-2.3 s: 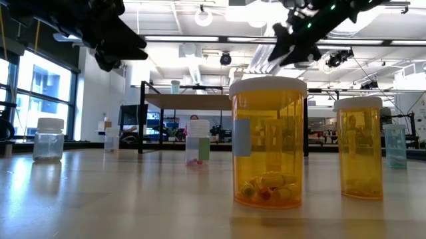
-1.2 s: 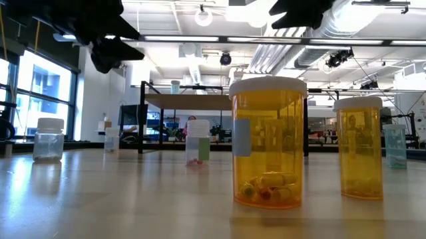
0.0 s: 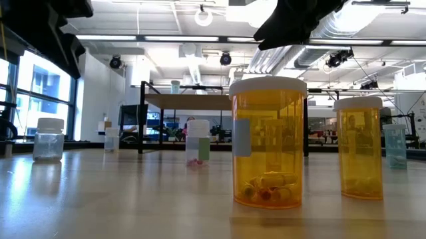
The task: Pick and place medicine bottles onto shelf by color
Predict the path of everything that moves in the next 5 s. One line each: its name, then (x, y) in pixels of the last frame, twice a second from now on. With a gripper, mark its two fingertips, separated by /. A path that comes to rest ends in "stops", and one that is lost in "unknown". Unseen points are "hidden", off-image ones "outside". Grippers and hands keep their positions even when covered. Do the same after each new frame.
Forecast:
clear bottle with white cap: (49, 140) (49, 140) (49, 140) (49, 140) (51, 140) (55, 136) (113, 95) (168, 54) (184, 55) (191, 72) (199, 89)
robot's left gripper: (83, 81)/(73, 73) (70, 105)/(57, 104) (68, 120)/(59, 122) (67, 124)/(60, 126) (64, 133)/(57, 138) (64, 134)/(59, 137) (121, 92)/(118, 91) (173, 43)/(175, 41) (178, 47)/(183, 45) (192, 68)/(197, 66) (194, 85)/(199, 83)

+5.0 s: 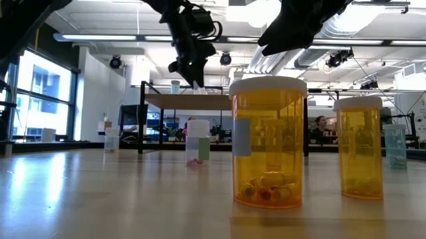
robot's left gripper: (194, 85)/(199, 83) (195, 87)/(200, 86) (196, 88)/(203, 87) (200, 74)/(208, 72) (194, 52)/(201, 48) (195, 51)/(200, 46) (193, 61)/(196, 56) (181, 75)/(184, 69) (173, 91)/(175, 84) (177, 84)/(178, 76) (178, 84)/(178, 76)
robot's right gripper: (259, 45)/(263, 54) (260, 46)/(264, 55) (260, 46)/(264, 55) (260, 46)/(264, 55) (262, 49)/(266, 58) (265, 51)/(268, 59) (277, 44)/(279, 54) (282, 30)/(283, 43) (284, 38)/(284, 50) (290, 65)/(281, 71) (279, 97)/(269, 99)

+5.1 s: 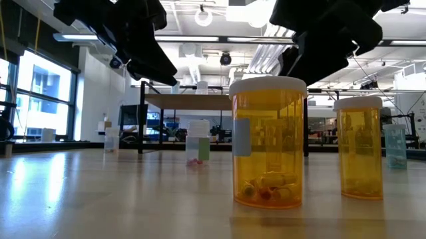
small amber pill bottle: (274, 144) (274, 144) (274, 144) (274, 144) (274, 144) (239, 98) (220, 61) (226, 57) (238, 74) (238, 82) hidden
robot's left gripper: (178, 84)/(179, 76) (178, 84)/(179, 76) (181, 80)/(181, 73) (184, 77)/(183, 70) (183, 77)/(184, 70) (181, 81)/(181, 74) stops
robot's right gripper: (278, 97)/(269, 100) (275, 122)/(266, 122) (274, 128)/(269, 127) (274, 128)/(271, 128) (271, 126)/(267, 125) (234, 86)/(233, 87) (215, 42)/(216, 44) (225, 45)/(228, 47) (240, 71)/(244, 73) (231, 66)/(234, 69) (233, 78)/(237, 80)

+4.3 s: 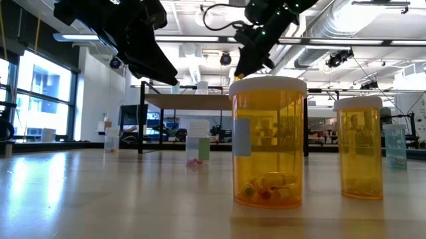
robot's left gripper: (178, 84)/(179, 78) (179, 84)/(179, 77) (179, 83)/(179, 77) (179, 84)/(179, 77) (179, 84)/(179, 77) (179, 84)/(179, 77) (179, 84)/(179, 77) (177, 85)/(178, 79) (174, 89)/(174, 83) (158, 95)/(154, 84) (157, 87)/(149, 77)
robot's right gripper: (235, 75)/(239, 78) (233, 67)/(237, 69) (233, 82)/(237, 84) (234, 84)/(238, 86) (234, 84)/(238, 86) (235, 84)/(238, 86) (235, 84)/(240, 86) (235, 68)/(240, 71) (251, 60)/(254, 66) (270, 48)/(270, 56) (264, 49)/(262, 56)

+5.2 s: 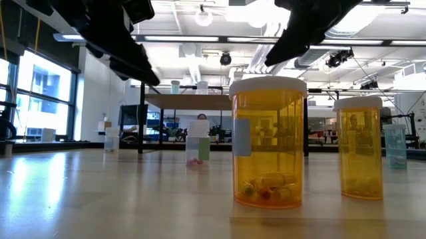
clear bottle with green label: (198, 143) (198, 143) (198, 143) (198, 143) (200, 139) (209, 121) (204, 56) (198, 58) (201, 82) (201, 88) (201, 88)
robot's left gripper: (164, 87)/(158, 76) (184, 102)/(182, 99) (201, 113)/(202, 112) (204, 126)/(208, 128) (206, 128)/(208, 129) (215, 108)/(217, 107) (202, 47)/(206, 44) (196, 51)/(201, 49) (199, 74)/(204, 72) (197, 78)/(204, 76) (197, 77)/(205, 75)

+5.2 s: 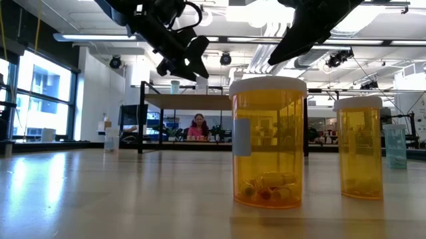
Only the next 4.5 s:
robot's left gripper: (197, 77)/(206, 74) (191, 66)/(200, 63) (188, 73)/(195, 72) (187, 96)/(192, 95) stops
robot's right gripper: (272, 59)/(270, 64) (273, 60)/(271, 65) (274, 60)/(273, 67) (285, 35)/(288, 42) (324, 46)/(333, 52) (341, 81)/(352, 83) (344, 115)/(354, 116) (341, 126)/(352, 126) (340, 129)/(351, 129) (339, 137)/(351, 136)

